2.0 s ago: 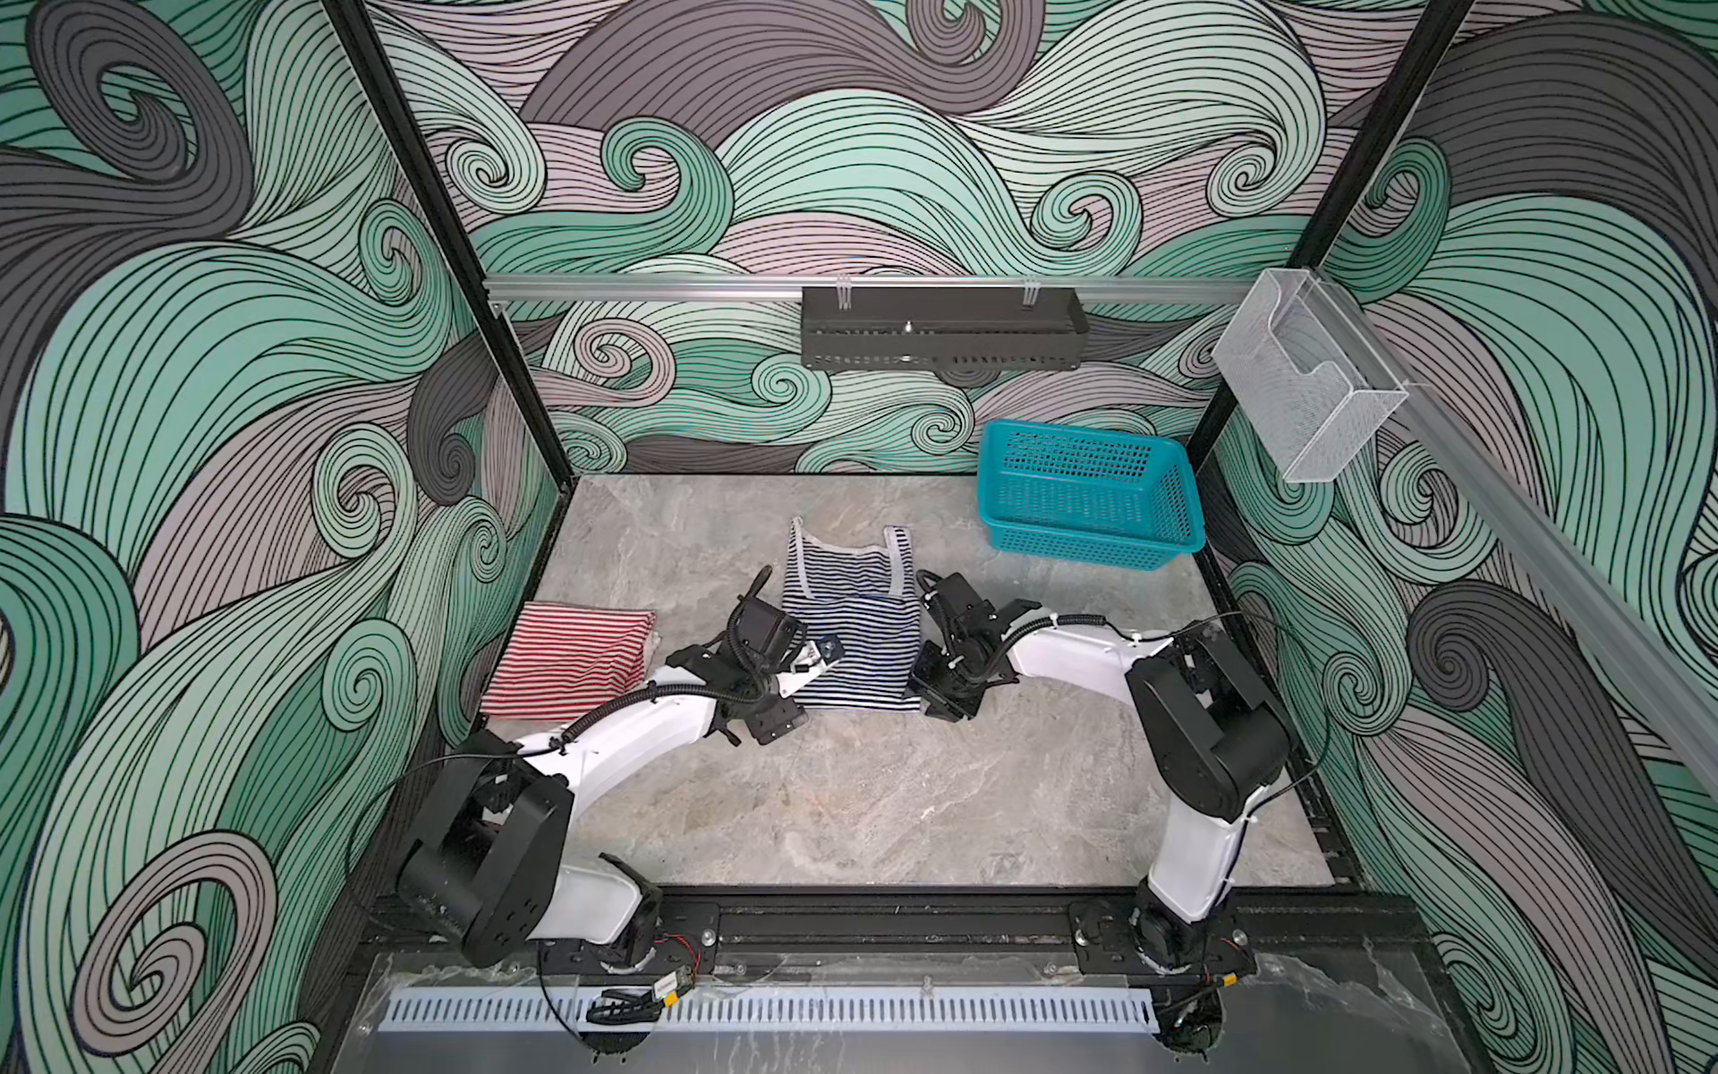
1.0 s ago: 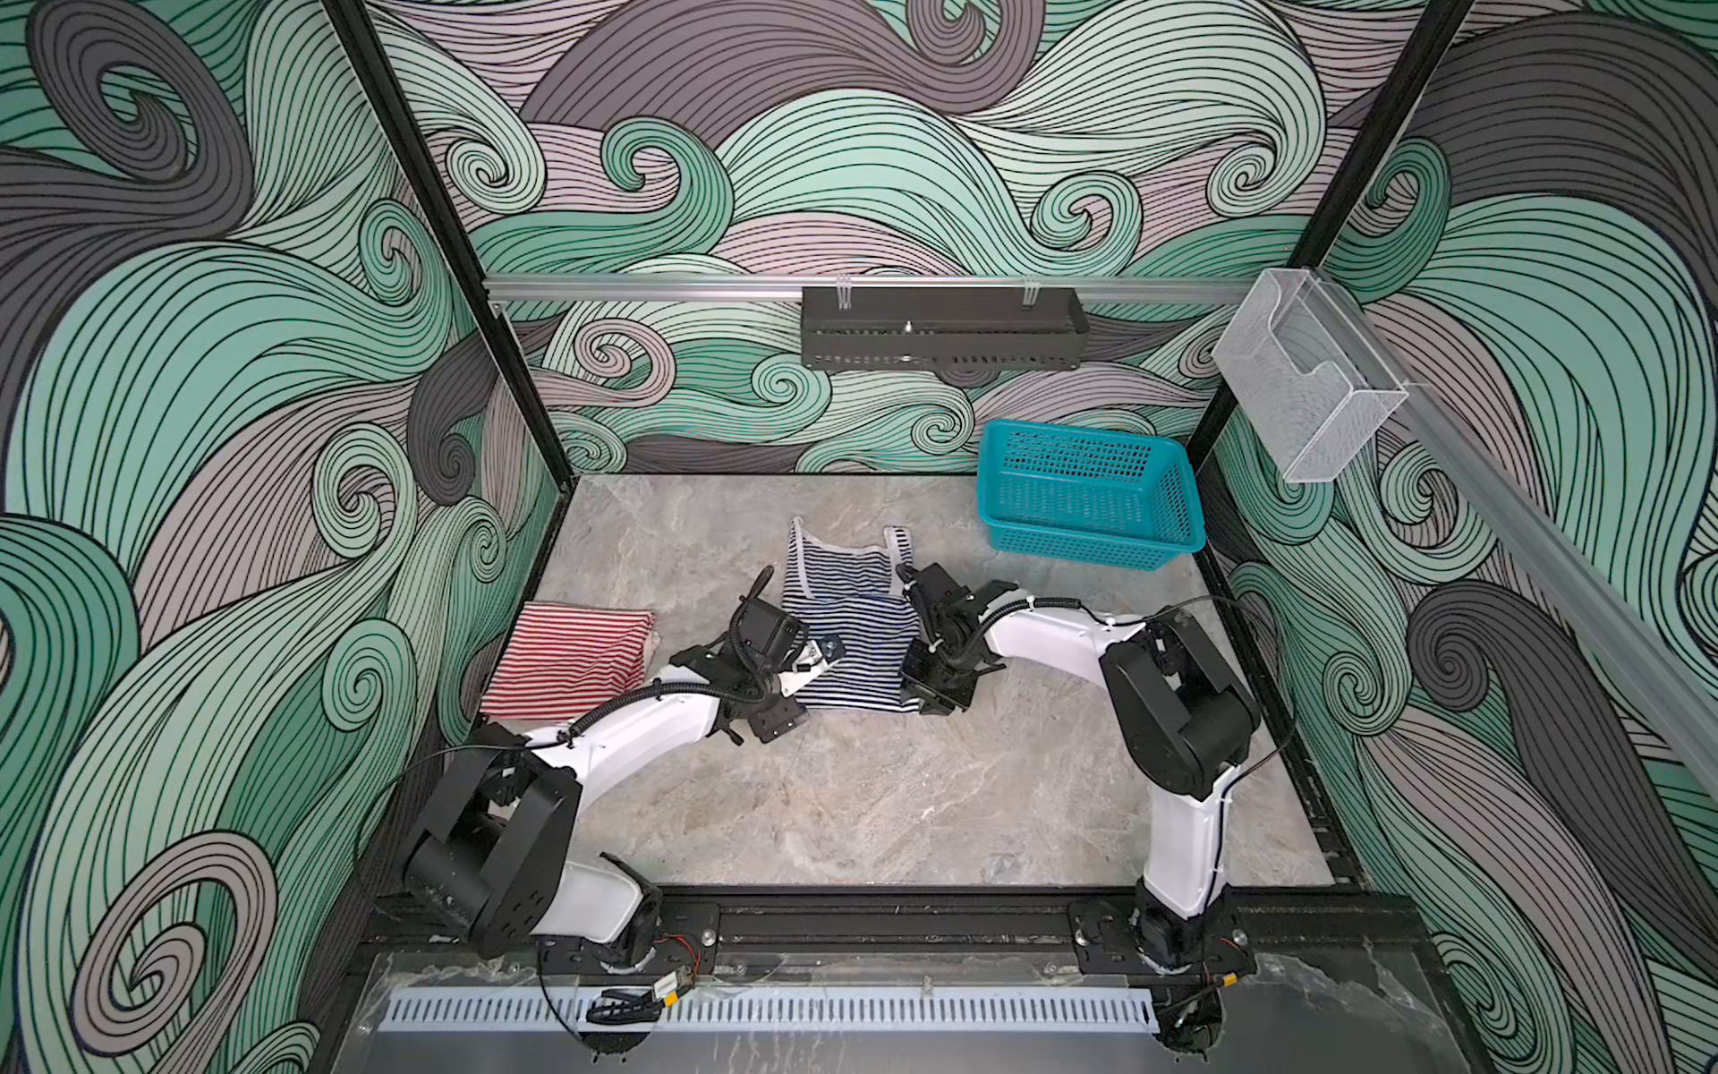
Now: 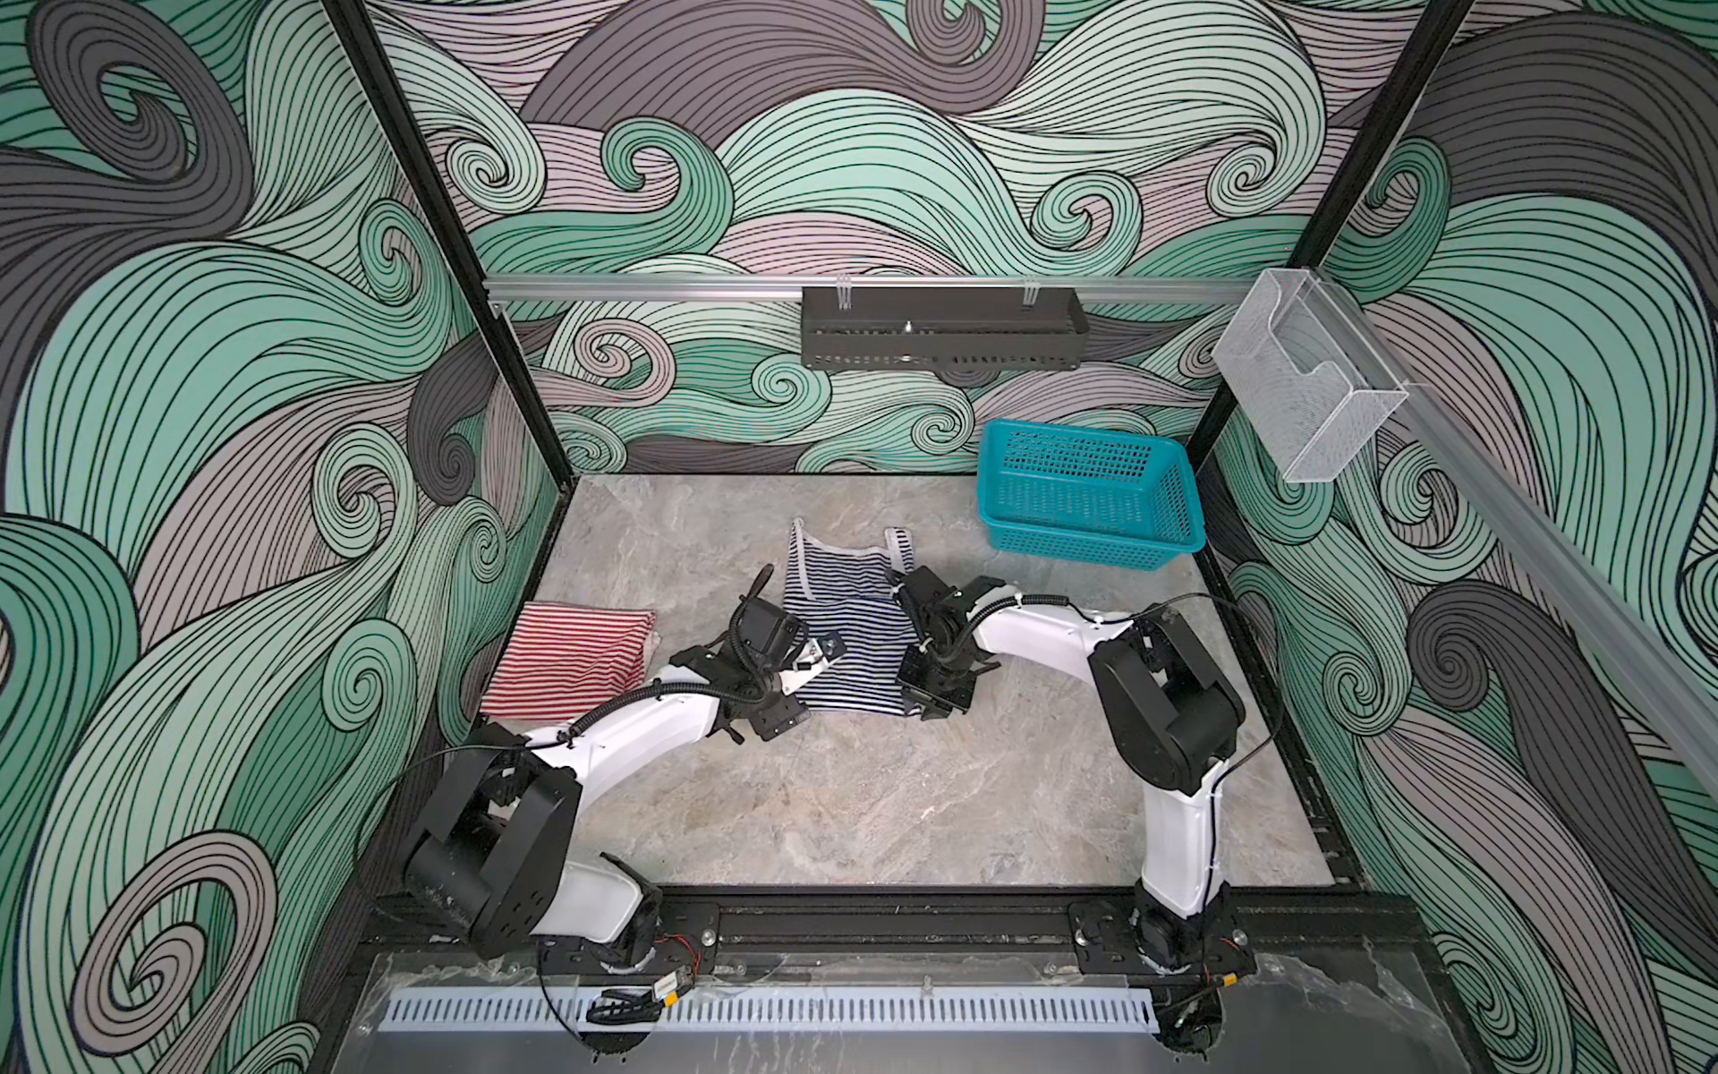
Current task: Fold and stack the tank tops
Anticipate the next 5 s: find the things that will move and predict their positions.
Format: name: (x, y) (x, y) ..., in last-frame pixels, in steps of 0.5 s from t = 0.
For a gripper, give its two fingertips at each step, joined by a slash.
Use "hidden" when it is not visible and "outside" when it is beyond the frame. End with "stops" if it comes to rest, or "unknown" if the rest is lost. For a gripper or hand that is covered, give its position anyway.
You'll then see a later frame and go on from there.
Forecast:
navy striped tank top: (854, 631) (854, 631) (863, 636) (872, 642) (872, 642) (870, 640) (870, 637) (868, 658) (870, 702) stops
robot's left gripper: (769, 662)/(793, 709) (771, 666)/(795, 714) (800, 675)/(820, 721) (810, 712)/(821, 757) (802, 712)/(810, 742) (805, 714)/(810, 735) (809, 717)/(812, 730) (818, 742)/(818, 744) (836, 815)/(836, 817) (846, 787)/(846, 789) (809, 730)/(810, 731)
robot's right gripper: (909, 712)/(922, 718) (912, 710)/(916, 712) (935, 724)/(936, 725) (939, 723)/(940, 723) (939, 720)/(940, 720) (939, 719)/(940, 719) (941, 716)/(941, 716) (948, 714)/(949, 714) (973, 741)/(974, 741) (959, 675)/(960, 675) (901, 633)/(901, 634)

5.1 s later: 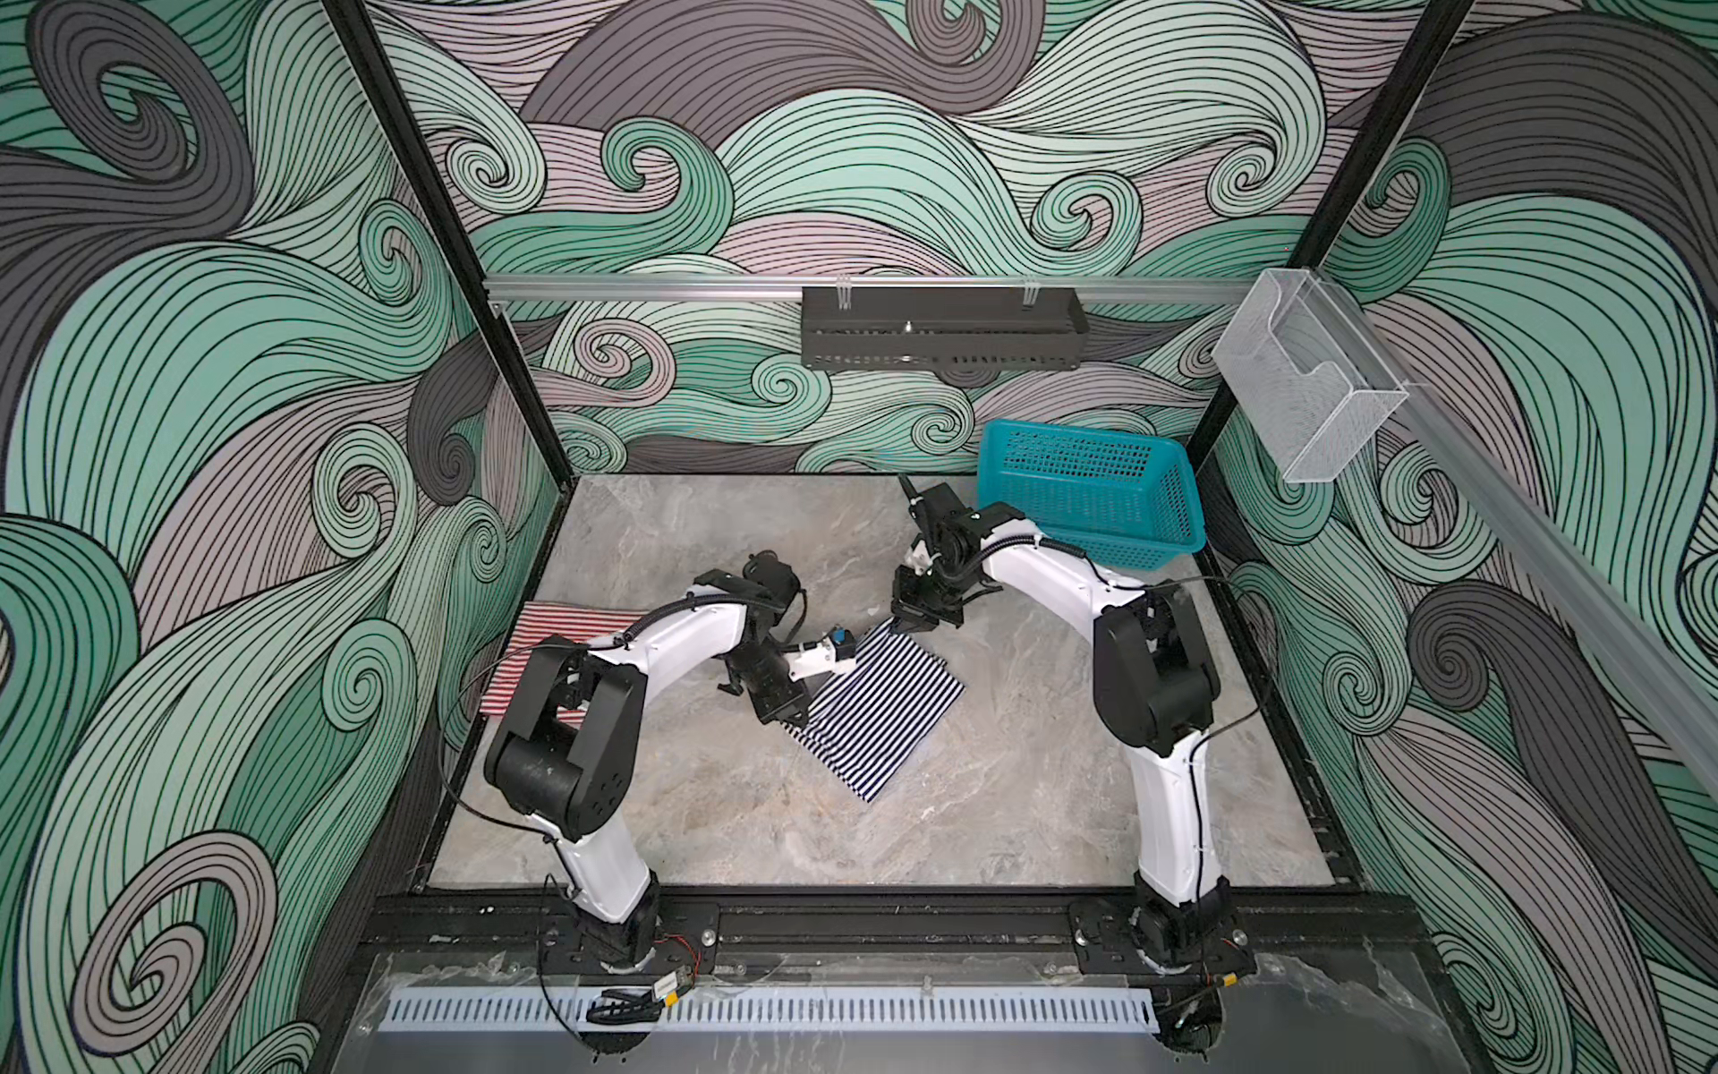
navy striped tank top: (872, 712) (864, 695) (856, 687) (848, 681) (845, 680) (842, 681) (840, 681) (844, 679) (877, 682) (940, 693) (991, 708)
red striped tank top: (569, 661) (569, 661) (569, 661) (569, 661) (569, 661) (569, 663) (569, 665) (572, 666) (635, 665) (746, 661) (783, 655)
robot's left gripper: (804, 722)/(804, 724) (784, 702)/(787, 708) (757, 664)/(767, 678) (748, 647)/(760, 660) (735, 604)/(764, 632) (618, 631)/(657, 648) (579, 674)/(615, 683) (600, 696)/(634, 709) (671, 703)/(685, 712) (785, 686)/(801, 698) (839, 676)/(861, 691)
robot's right gripper: (894, 628)/(895, 629) (869, 605)/(889, 613) (866, 610)/(869, 612) (853, 622)/(859, 625) (842, 605)/(859, 611) (816, 646)/(832, 650) (810, 646)/(825, 650) (829, 659)/(845, 664) (858, 660)/(873, 667) (930, 676)/(943, 687) (998, 694)/(1012, 708)

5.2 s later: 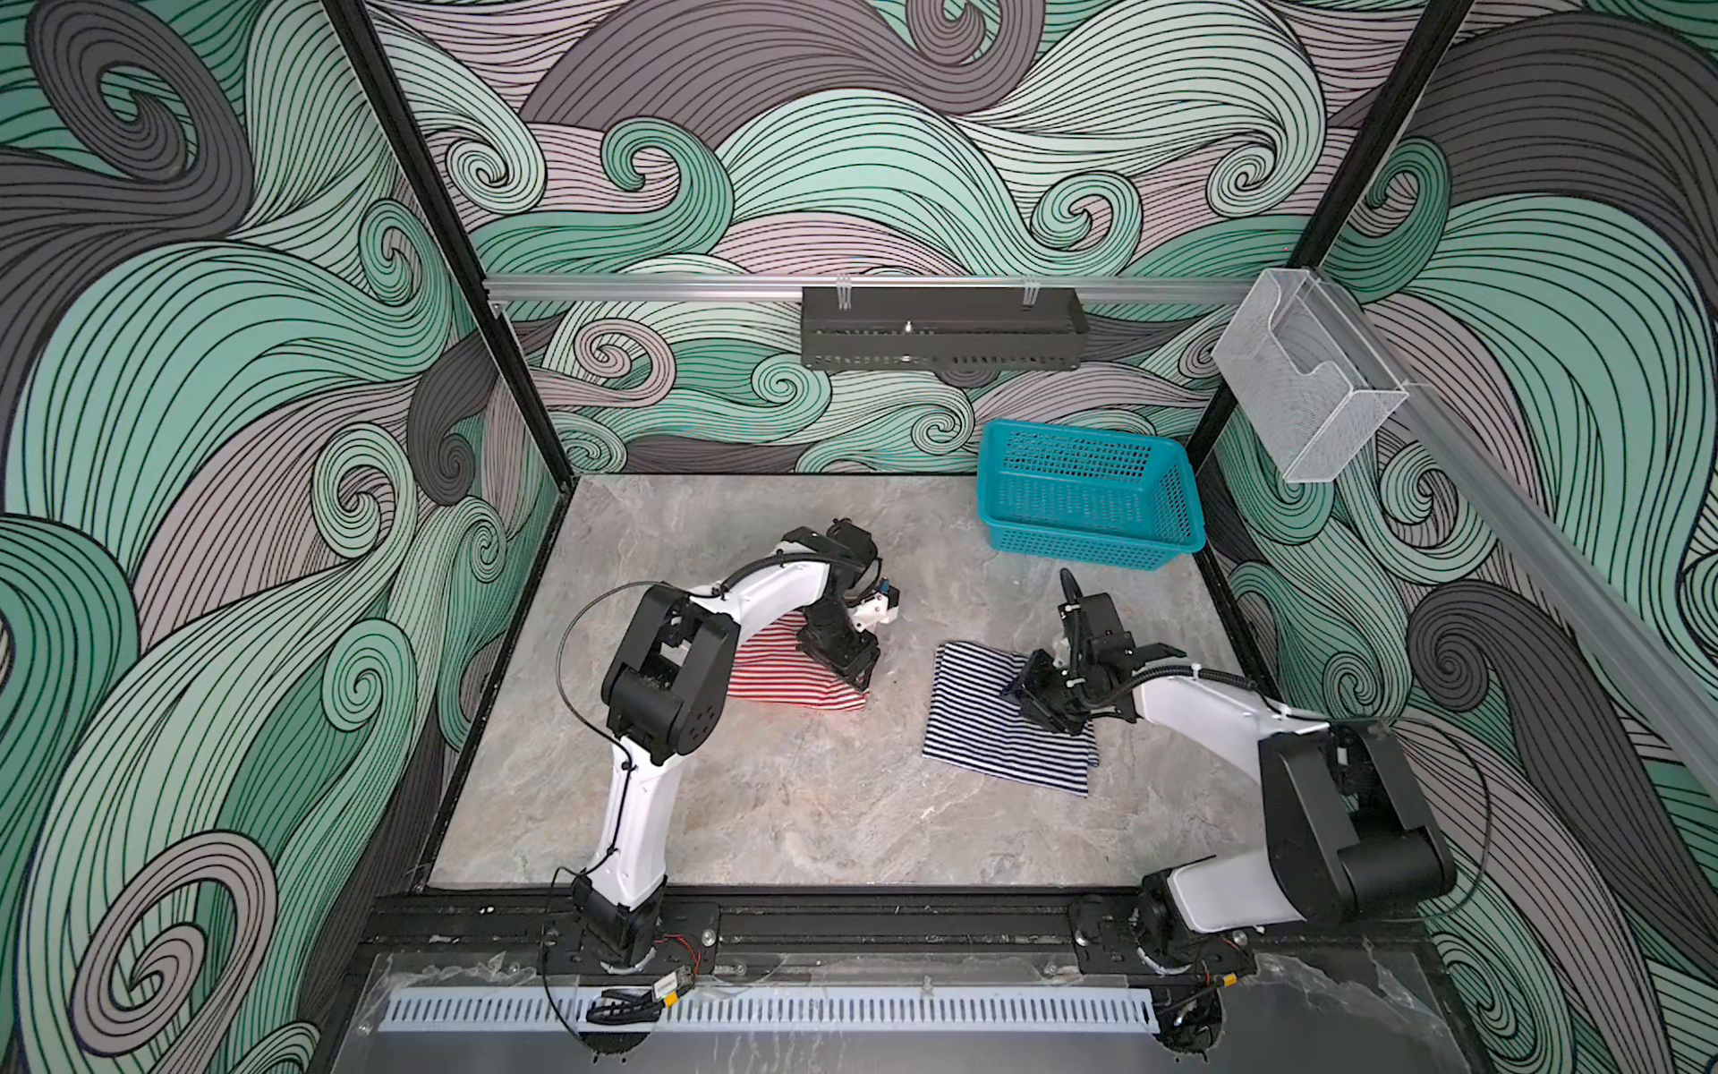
navy striped tank top: (1012, 714) (1012, 714) (1012, 714) (1012, 714) (1012, 714) (1015, 717) (1017, 718) (1009, 703) (989, 670) (969, 636) (880, 598)
robot's left gripper: (841, 671)/(865, 688) (882, 650)/(912, 671) (919, 640)/(949, 657) (926, 648)/(956, 662) (933, 653)/(965, 666) (946, 662)/(963, 670) (951, 669)/(955, 670) (954, 667)/(955, 668) (954, 644)/(955, 645) (915, 580)/(916, 580) (842, 549)/(843, 550)
robot's right gripper: (1003, 694)/(1019, 709) (1049, 682)/(1080, 710) (1066, 740)/(1105, 778) (1062, 767)/(1099, 807) (1057, 760)/(1094, 799) (1060, 761)/(1094, 797) (1064, 763)/(1088, 789) (1067, 765)/(1068, 766) (1060, 723)/(1061, 724) (1022, 681)/(1023, 682) (930, 632)/(931, 632)

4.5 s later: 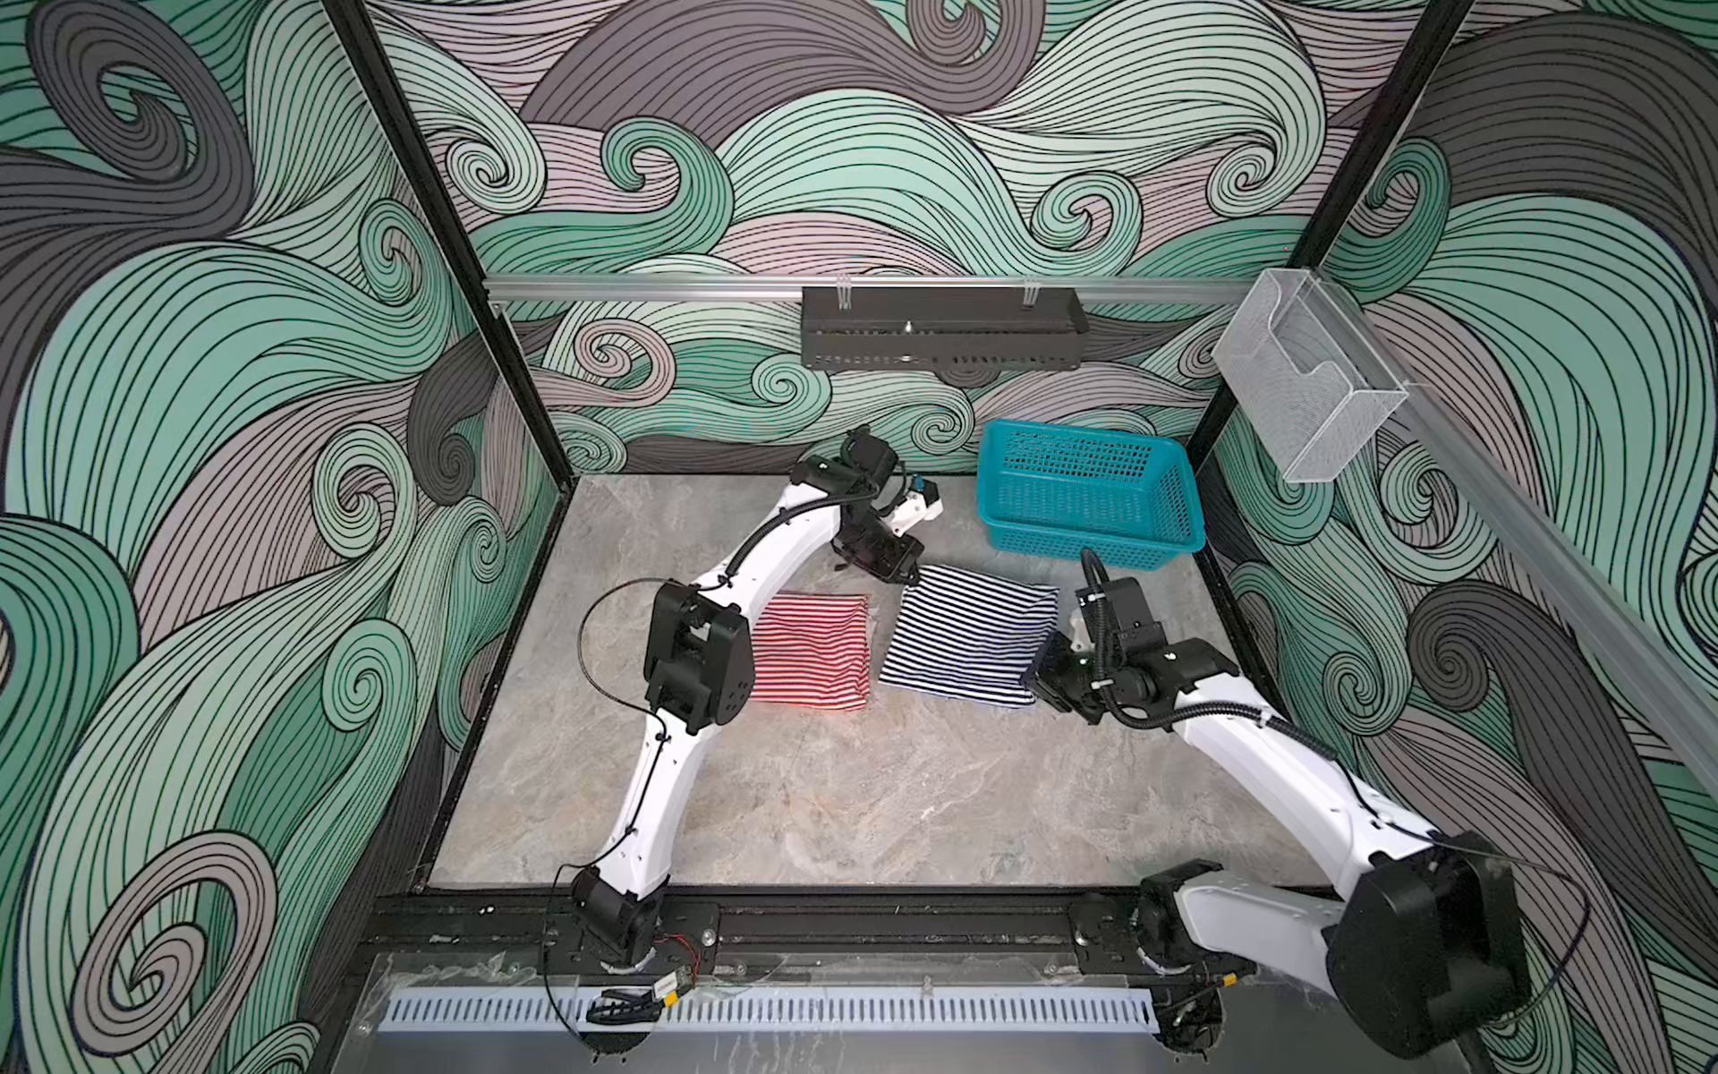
navy striped tank top: (969, 636) (880, 598) (808, 597) (796, 622) (799, 637) (801, 643) (803, 647) (804, 647) (808, 647) (813, 647) (825, 646)
robot's left gripper: (915, 580)/(916, 580) (841, 549)/(843, 550) (751, 556)/(753, 556) (740, 578)/(741, 579) (741, 588)/(748, 589) (748, 584)/(764, 587) (744, 598)/(762, 604) (742, 601)/(760, 607) (724, 602)/(752, 612) (728, 681)/(755, 690) (757, 687)/(782, 694)
robot's right gripper: (1022, 681)/(1023, 682) (930, 632)/(931, 632) (854, 607)/(855, 608) (849, 648)/(850, 649) (853, 672)/(854, 673) (854, 690)/(871, 696) (847, 645)/(863, 651) (865, 666)/(867, 667) (850, 602)/(862, 608) (864, 603)/(873, 609) (876, 587)/(894, 597)

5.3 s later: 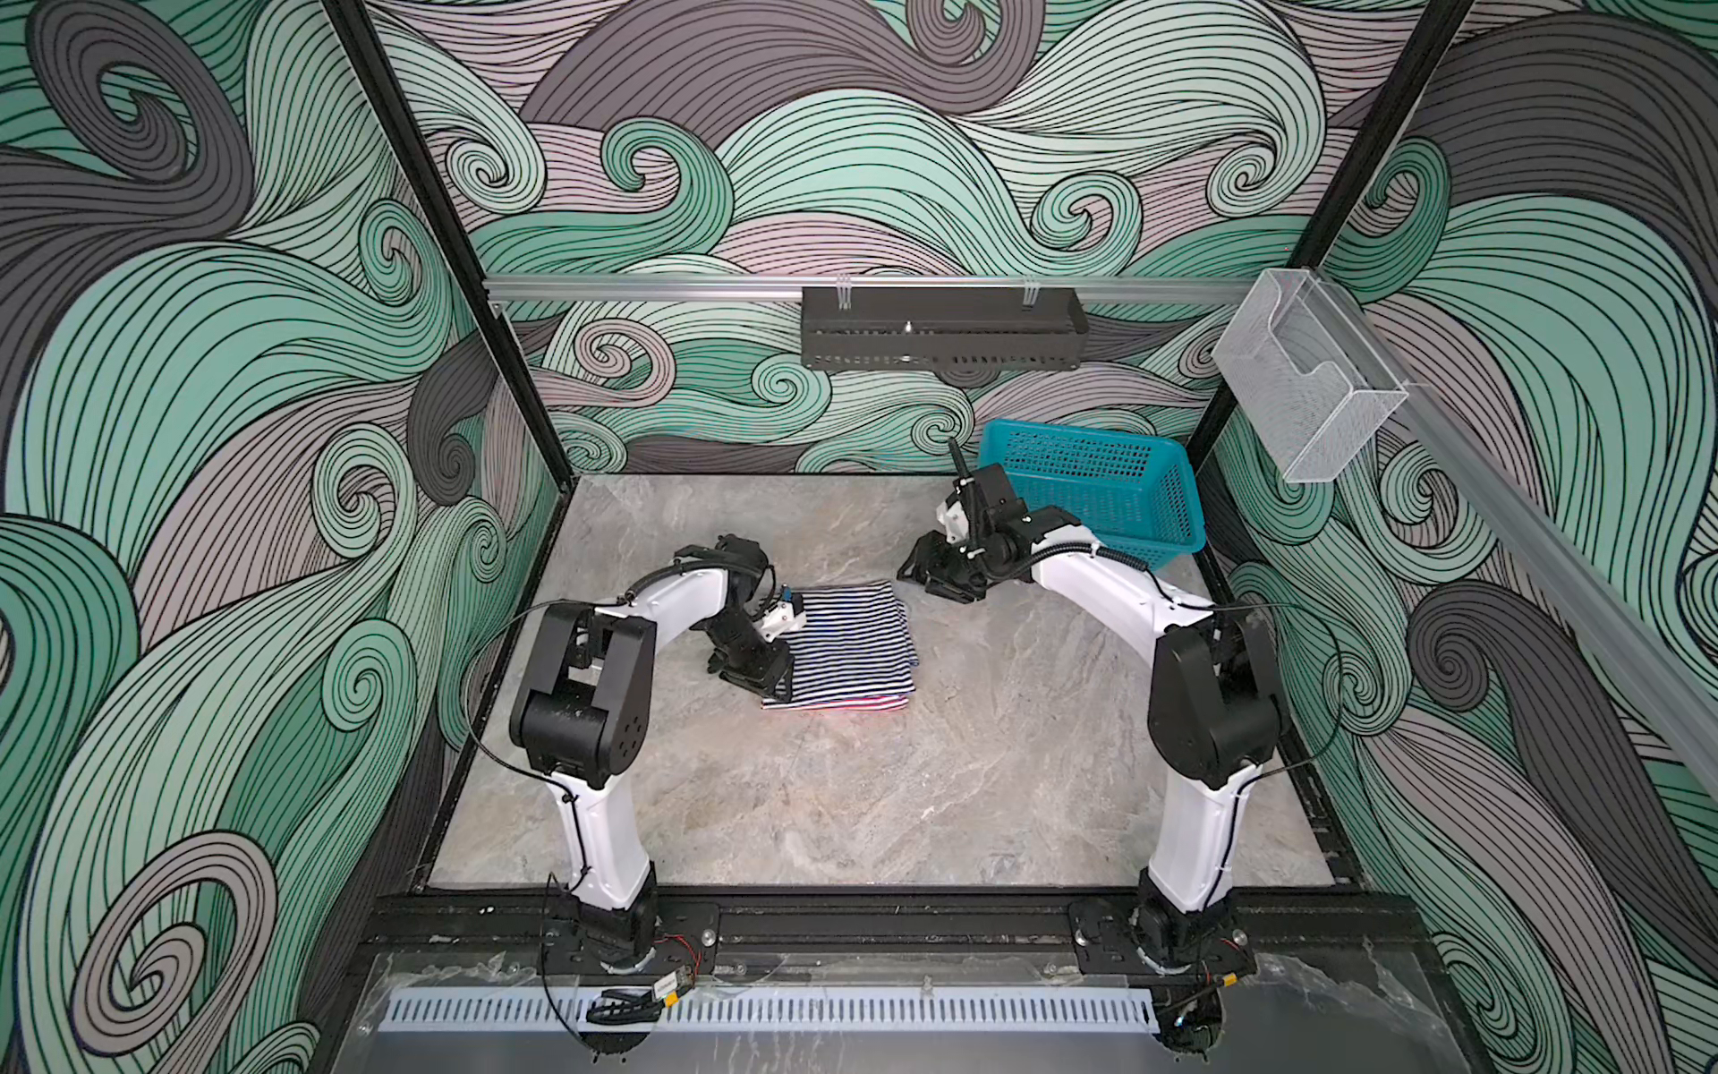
robot's left gripper: (763, 690)/(788, 699) (741, 665)/(768, 676) (749, 654)/(775, 664) (745, 641)/(773, 652) (709, 584)/(753, 603) (648, 576)/(705, 582) (638, 602)/(698, 600) (637, 613)/(699, 609) (647, 634)/(707, 634) (647, 623)/(707, 624) (647, 620)/(708, 622)
robot's right gripper: (899, 577)/(925, 589) (934, 595)/(968, 605) (946, 602)/(981, 612) (966, 602)/(1001, 614) (989, 596)/(1025, 609) (1029, 594)/(1068, 609) (1060, 604)/(1100, 621) (1081, 603)/(1127, 618) (1076, 608)/(1124, 614) stops

